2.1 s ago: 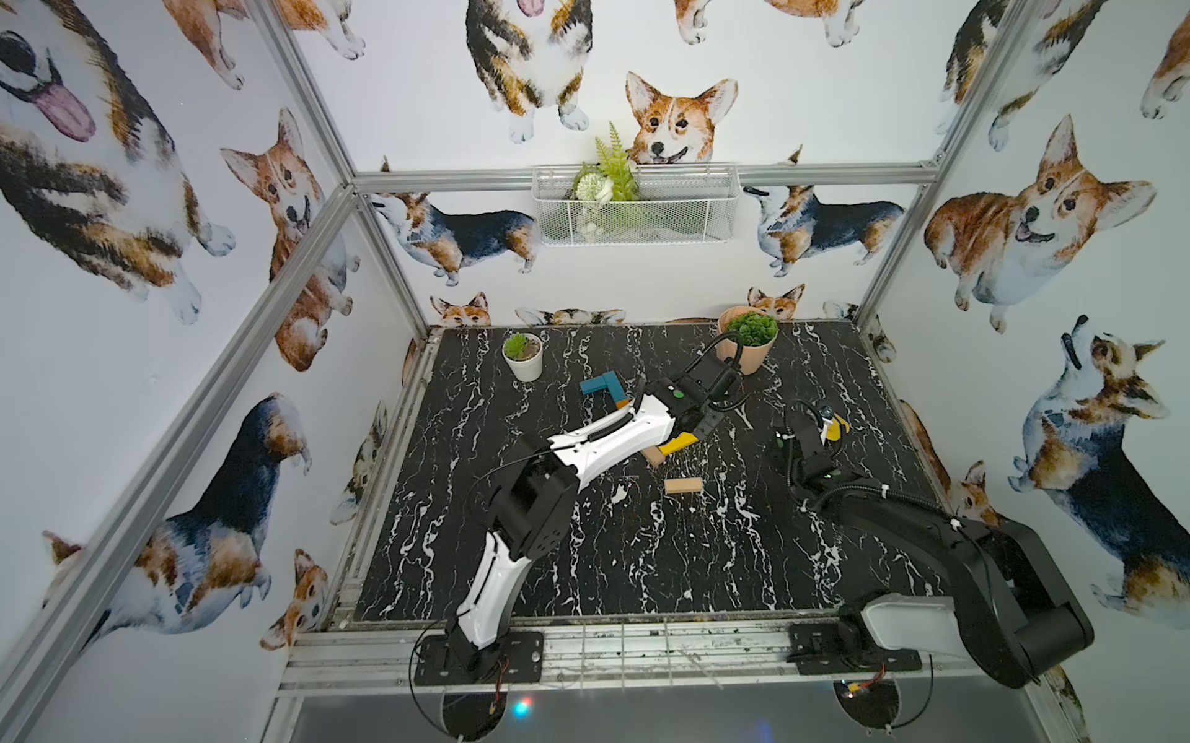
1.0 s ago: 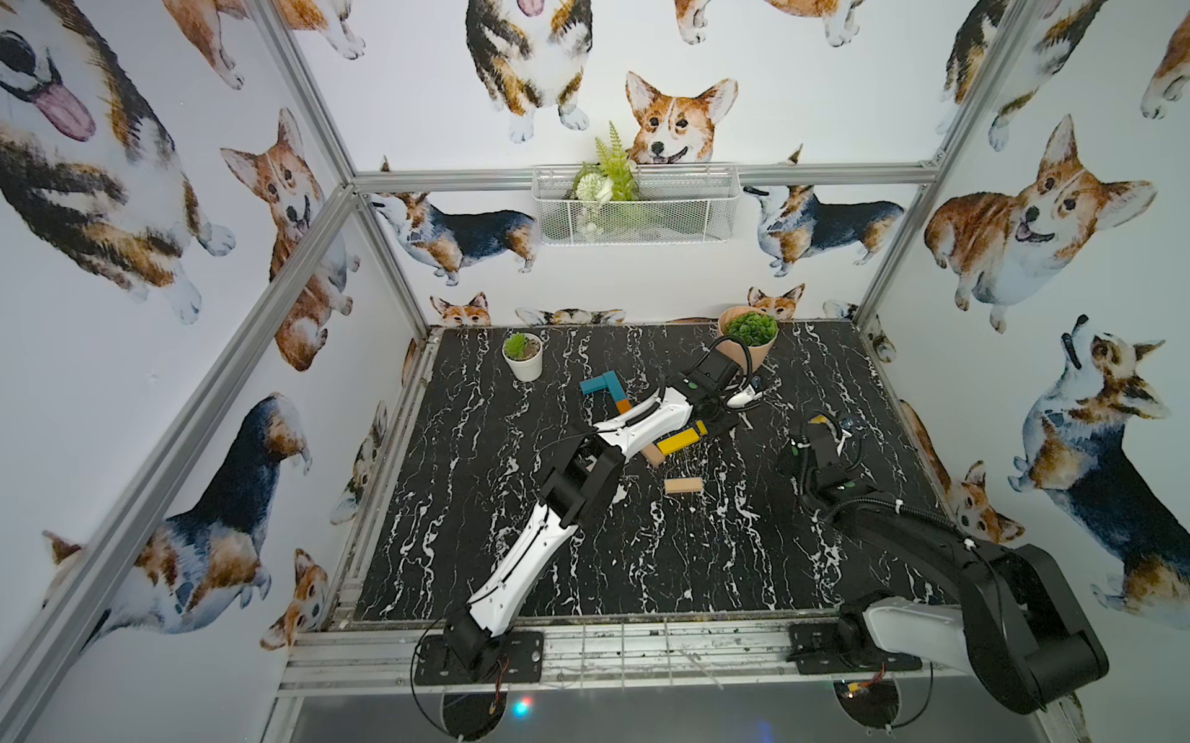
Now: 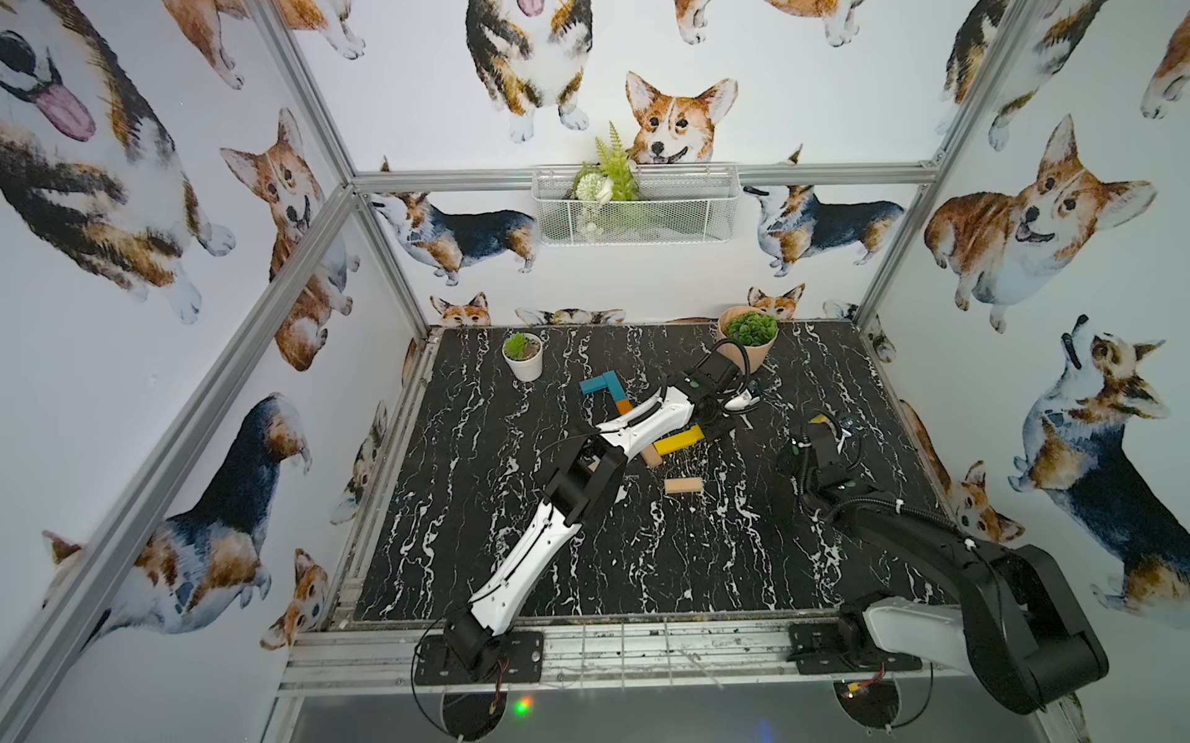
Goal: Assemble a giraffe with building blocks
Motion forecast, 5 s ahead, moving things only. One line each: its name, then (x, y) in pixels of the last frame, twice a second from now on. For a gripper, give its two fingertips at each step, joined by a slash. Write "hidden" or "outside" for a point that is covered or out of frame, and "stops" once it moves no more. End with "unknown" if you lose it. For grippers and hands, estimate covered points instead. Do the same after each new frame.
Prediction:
left gripper: (707, 418)/(716, 438) (698, 403)/(712, 423) (621, 405)/(636, 425) (572, 428)/(591, 448) (563, 446)/(584, 464) stops
right gripper: (785, 472)/(786, 448) (785, 472)/(786, 448) (752, 463)/(754, 438) (694, 467)/(696, 441) (659, 459)/(658, 435) (665, 427)/(656, 408) (663, 443)/(655, 425) (679, 447)/(672, 428) (680, 454)/(671, 436) (679, 457)/(668, 437) (695, 417)/(682, 402)

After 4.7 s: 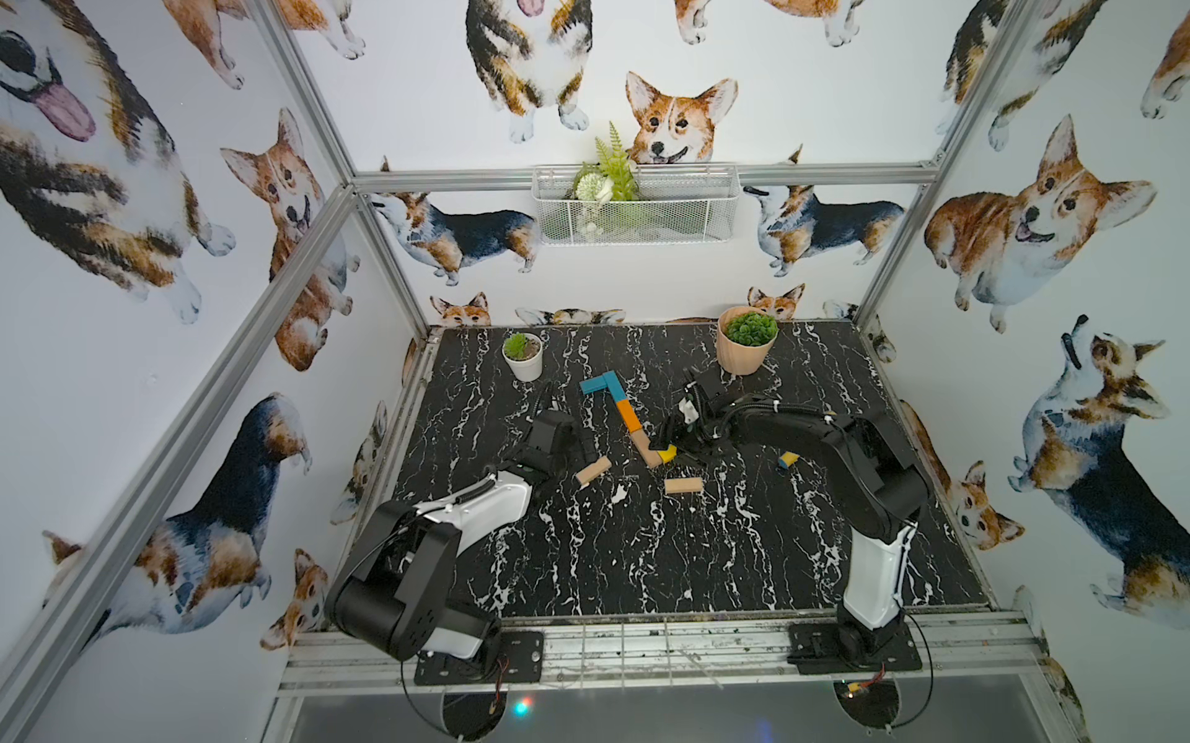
right gripper: (679, 457)/(667, 437) (703, 398)/(690, 385) (698, 414)/(685, 401) (701, 410)/(688, 397) (716, 426)/(703, 410) (717, 439)/(702, 419) (731, 414)/(717, 395) (738, 404)/(723, 387) (732, 410)/(717, 394) (725, 396)/(711, 382) (711, 417)/(697, 401)

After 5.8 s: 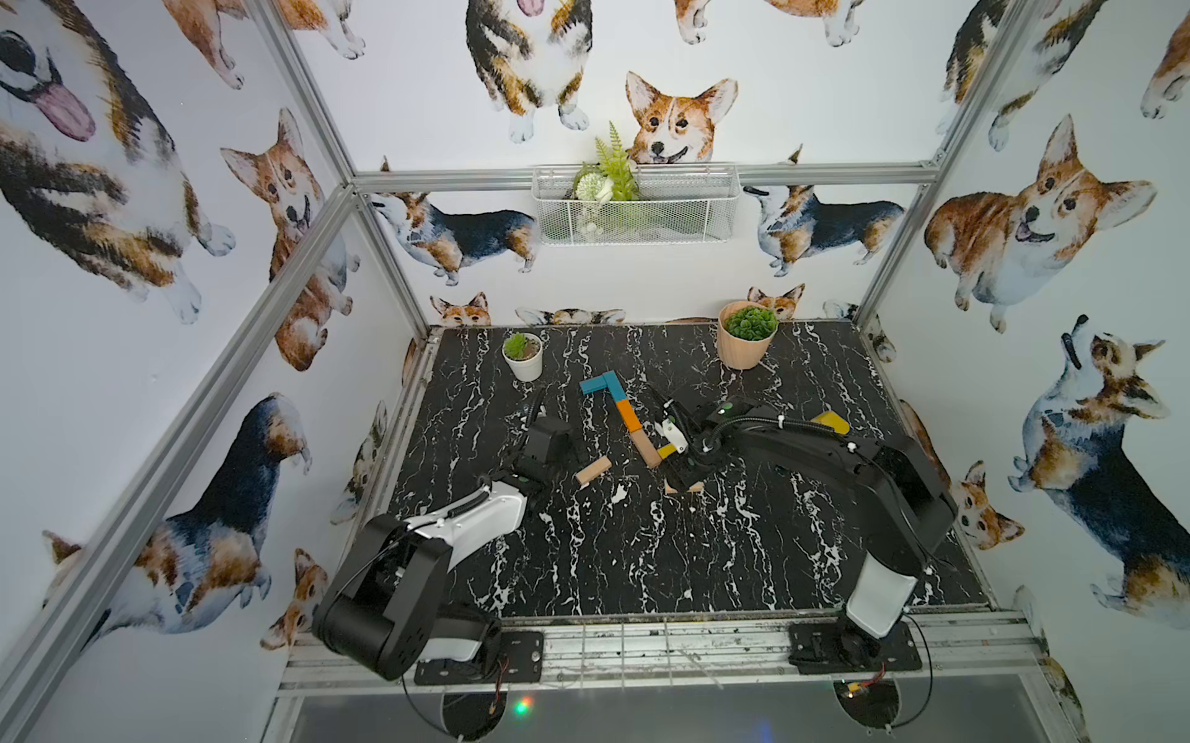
plain wooden block: (682, 485) hidden (664, 483) hidden hidden hidden hidden hidden (658, 483) stops
left gripper: (556, 448)/(578, 464) (556, 448)/(578, 464) (556, 448)/(578, 464) (556, 448)/(578, 464) (556, 448)/(578, 464) (556, 448)/(578, 464) (556, 448)/(578, 464) (556, 448)/(578, 464) (551, 449)/(574, 465) (527, 466)/(548, 480) (515, 476)/(535, 487)
right gripper: (679, 494)/(669, 474) (675, 490)/(660, 474) (675, 489)/(659, 477) (681, 496)/(664, 487) (673, 496)/(655, 490) (667, 492)/(647, 490) (667, 492)/(647, 490) (666, 491)/(644, 489) (668, 484)/(643, 481) (635, 473)/(613, 463) (603, 476)/(585, 460)

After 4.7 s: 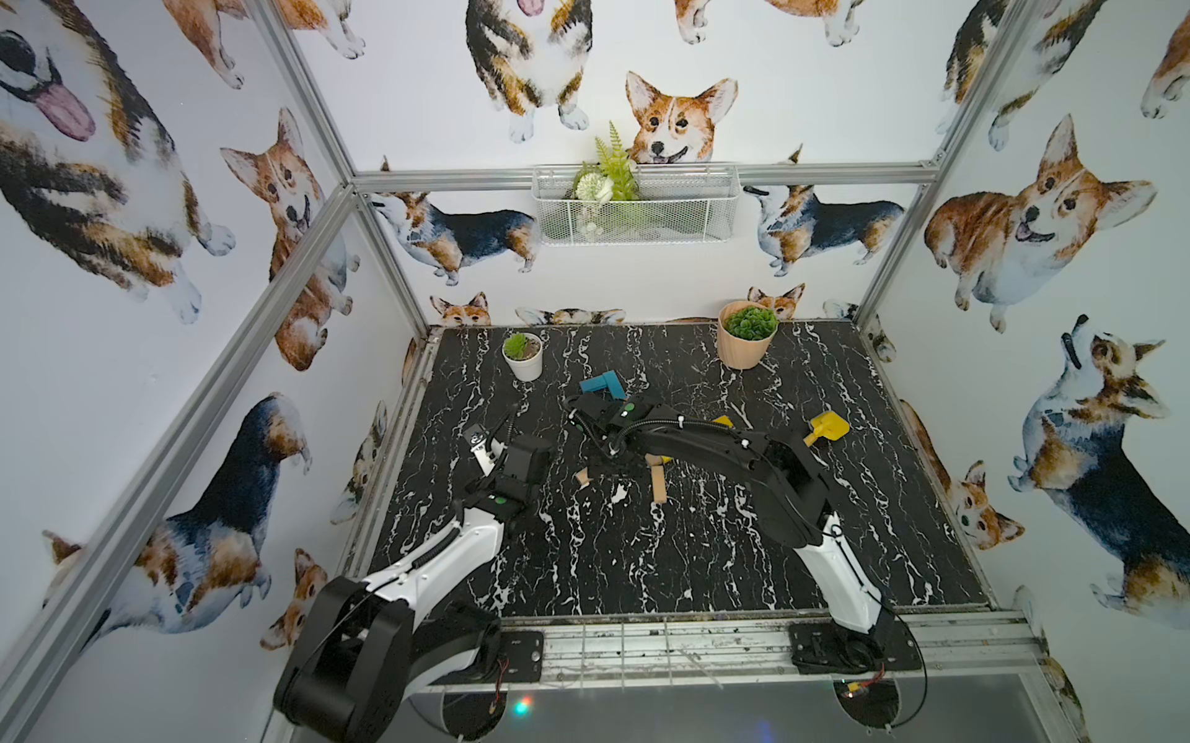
plain wooden block: (593, 472) (588, 471) (575, 468) (573, 468) (573, 468) (575, 472) (578, 481) (581, 479) (609, 466) (675, 455) (739, 458)
left gripper: (513, 477)/(534, 489) (515, 476)/(535, 487) (515, 476)/(535, 487) (514, 477)/(534, 488) (509, 481)/(530, 492) (506, 485)/(526, 496) (506, 484)/(526, 495) (508, 482)/(528, 493) (510, 480)/(531, 491) (528, 469)/(548, 482) (563, 448)/(583, 465)
right gripper: (612, 468)/(593, 455) (597, 477)/(580, 460) (596, 473)/(578, 458) (607, 460)/(589, 448) (589, 448)/(571, 437) (578, 462)/(559, 453) (591, 476)/(568, 476) (592, 474)/(570, 478) (618, 464)/(598, 463) (682, 456)/(664, 449) (751, 454)/(730, 456)

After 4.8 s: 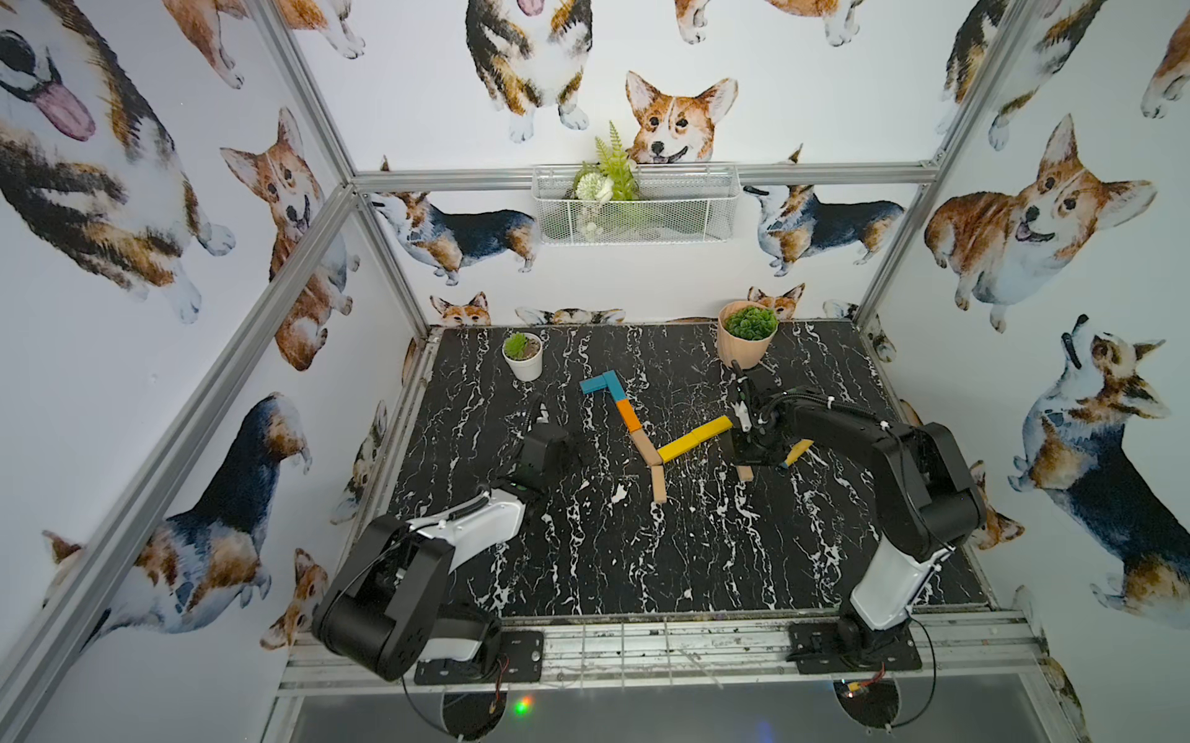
right gripper: (753, 459)/(733, 461) (746, 446)/(725, 448) (747, 439)/(720, 440) (753, 455)/(721, 453) (752, 463)/(722, 457) (752, 455)/(727, 446) (765, 453)/(750, 436) (784, 451)/(778, 425) (797, 441)/(793, 415) (804, 447)/(798, 422) (801, 466)/(794, 442)

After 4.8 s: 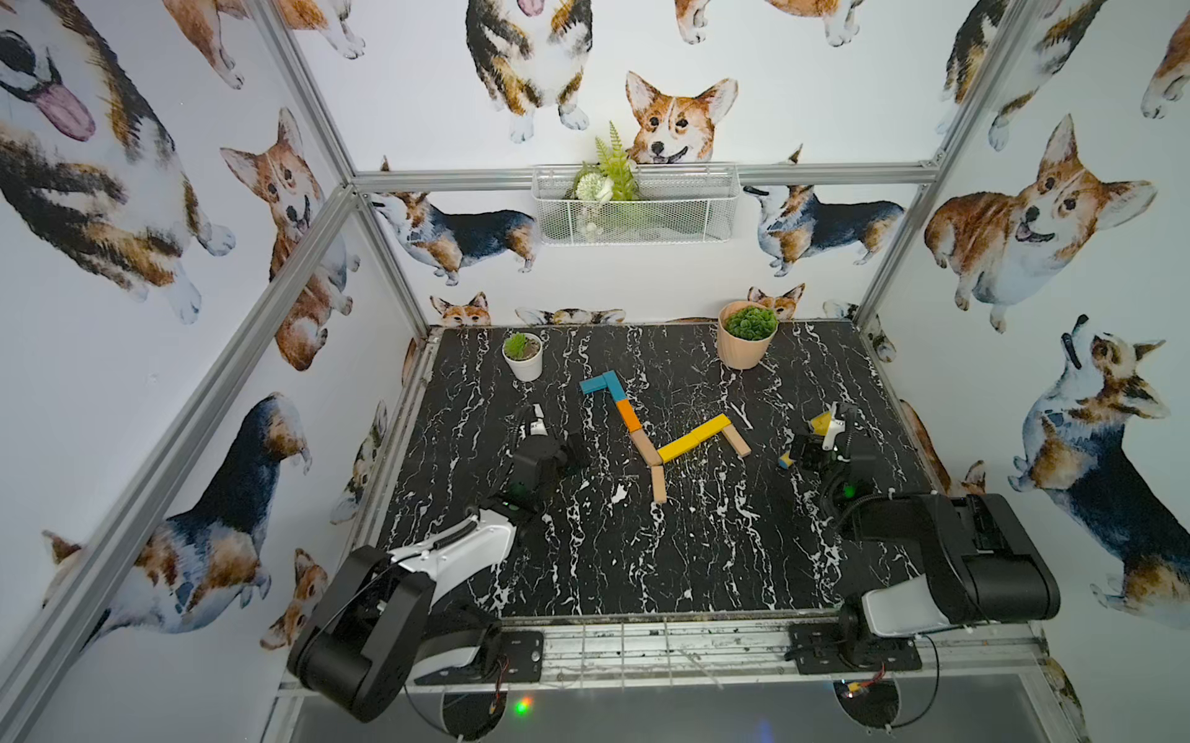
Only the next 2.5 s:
left gripper: (563, 448)/(584, 466) (504, 442)/(563, 448) (476, 455)/(539, 457) (448, 476)/(513, 472) (457, 463)/(523, 461) (465, 453)/(530, 453)

